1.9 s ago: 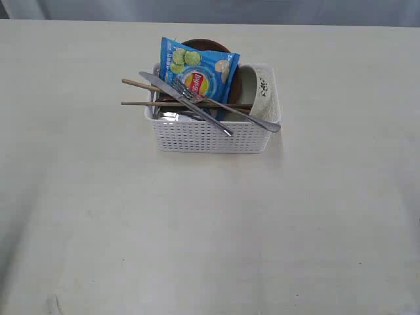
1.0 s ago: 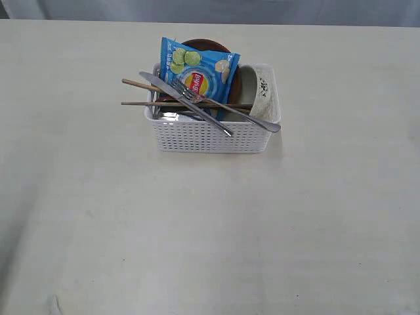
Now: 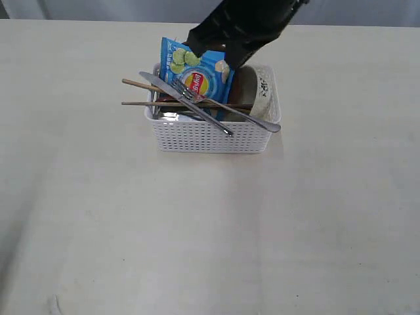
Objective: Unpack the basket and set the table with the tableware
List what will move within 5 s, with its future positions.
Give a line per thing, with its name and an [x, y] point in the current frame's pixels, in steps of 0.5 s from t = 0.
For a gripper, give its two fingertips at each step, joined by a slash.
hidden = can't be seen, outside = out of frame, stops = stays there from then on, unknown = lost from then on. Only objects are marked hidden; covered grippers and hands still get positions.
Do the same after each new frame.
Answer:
steel table knife: [186, 104] [186, 104] [186, 104] [188, 102] [159, 109] [81, 131] [69, 170] [88, 180] [99, 172] [99, 183] [99, 184]
robot's right gripper: [232, 66]/[233, 66] [200, 102]/[205, 100] [176, 105]/[196, 95] [173, 108]/[191, 98] [173, 68]/[181, 65] [65, 113]/[80, 111] [64, 173]/[77, 172] [88, 166]/[100, 166] [97, 163]/[108, 164] [100, 174]/[110, 176] [97, 170]/[107, 172]

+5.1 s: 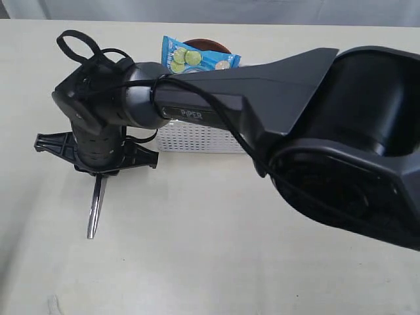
steel fork: hidden hidden hidden hidden hidden hidden hidden [232, 108] [232, 108] [226, 73] [154, 133]
robot's right gripper: [97, 171]/[107, 172] [98, 171]/[108, 172] [89, 169]/[111, 171] [88, 182]/[111, 184] [78, 191]/[102, 193] [83, 174]/[108, 171] [206, 26]/[225, 12] [230, 81]/[243, 73] [216, 115]/[228, 108] [211, 82]/[213, 81] [80, 174]/[84, 173]

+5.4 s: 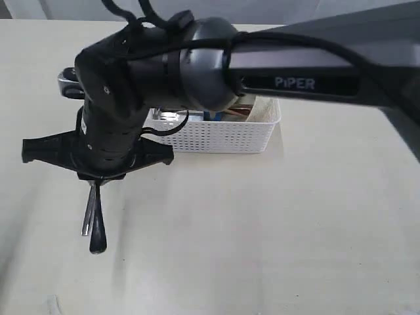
steel fork: [97, 180] [104, 182] [111, 183] [117, 185] [116, 190] stops
robot's right gripper: [95, 179]/[99, 179] [113, 169]/[116, 169] [118, 176]/[121, 176] [114, 182]/[124, 183] [105, 185]/[130, 186] [99, 143]/[119, 138] [268, 28]/[274, 26] [255, 34]/[277, 29] [180, 91]/[194, 75] [171, 97]/[182, 76] [178, 116]/[188, 95]

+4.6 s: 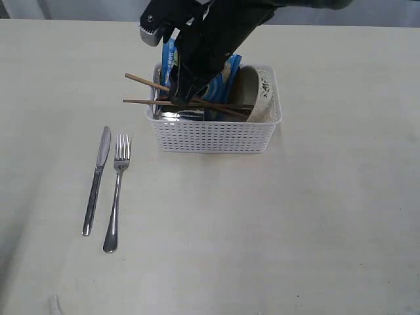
wooden chopstick: [186, 96] [186, 96] [187, 95] [188, 89] [192, 66] [195, 43] [287, 25] [384, 83] [384, 145] [374, 155] [373, 154]
wooden chopstick: [187, 104] [187, 104] [188, 100] [188, 91] [191, 64] [194, 38] [291, 22] [389, 82] [388, 148] [383, 160] hidden
dark wooden spoon: [202, 107] [202, 107] [202, 107] [201, 100] [196, 74] [191, 48] [285, 34] [378, 96] [377, 152] [372, 163] [372, 163]
robot's right gripper: [173, 100]/[184, 79] [177, 114]/[188, 93] [175, 108]/[186, 87] [176, 104]/[180, 96] [174, 98]/[177, 91] [165, 45]/[170, 37] outside [383, 50]/[393, 50] [365, 132]/[373, 134] [360, 136]/[369, 138] [359, 95]/[381, 101]

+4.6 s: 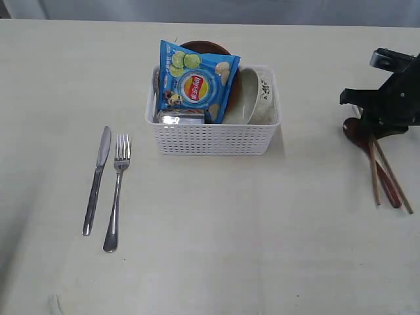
blue Lay's chip bag: [196, 84] [196, 84] [196, 84] [196, 84] [196, 84] [196, 84] [196, 83] [196, 82] [194, 71] [237, 56] [291, 41]
brown wooden plate: [201, 79] [201, 79] [201, 79] [201, 79] [201, 79] [201, 79] [200, 79] [198, 78] [197, 68] [238, 57] [290, 46]
robot's right gripper: [357, 137]/[371, 141] [362, 69]/[384, 76] [344, 1]/[367, 6] [408, 23]/[413, 23] [249, 13]/[249, 13] [206, 61]/[227, 39] [207, 72]/[224, 48] [207, 72]/[217, 57] [209, 57]/[214, 50] [218, 16]/[224, 10] outside

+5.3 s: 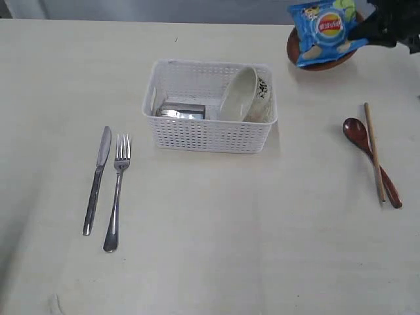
blue Lay's chip bag: [327, 31] [332, 53] [337, 55] stops
brown wooden plate: [325, 39] [330, 63] [335, 66] stops
white patterned ceramic bowl: [245, 96] [245, 96] [245, 96] [245, 96] [245, 96] [245, 96] [245, 96] [245, 96] [245, 96] [240, 87] [222, 54]
robot's right gripper: [348, 38]/[353, 43] [356, 65]/[359, 71] [358, 61]/[364, 73] [407, 24]/[413, 39] [295, 5]/[308, 14] [218, 36]/[241, 34] [231, 57]/[253, 54] [236, 43]/[259, 39] [256, 74]/[279, 66] [249, 83]/[272, 76] [253, 27]/[256, 25]

